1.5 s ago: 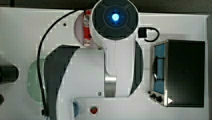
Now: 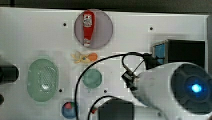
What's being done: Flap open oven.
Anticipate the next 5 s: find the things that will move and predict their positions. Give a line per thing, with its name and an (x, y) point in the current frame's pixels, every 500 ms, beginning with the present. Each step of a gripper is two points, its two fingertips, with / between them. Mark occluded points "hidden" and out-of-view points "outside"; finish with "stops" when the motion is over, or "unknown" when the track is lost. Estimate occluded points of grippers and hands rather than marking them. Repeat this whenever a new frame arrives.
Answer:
blue oven door with black handle: (159, 68) (159, 68) (159, 68) (159, 68) (159, 68) (158, 68) (152, 68) (143, 68) (141, 68) stops
gripper: (136, 91)/(130, 85) (155, 78)/(149, 75) (170, 71)/(164, 70) (169, 72)/(164, 71) (166, 71)/(160, 70) (164, 69)/(158, 69) (153, 66)/(148, 67) (134, 68)/(130, 68) (129, 69)/(126, 70) (127, 66)/(125, 66) (117, 61)/(114, 60)

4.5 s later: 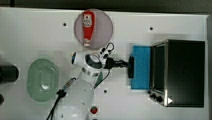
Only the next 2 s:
gripper: (127, 66)/(124, 66) (118, 61)/(114, 60) (114, 52)/(109, 49) (122, 53)/(117, 49) (115, 61)/(111, 56)

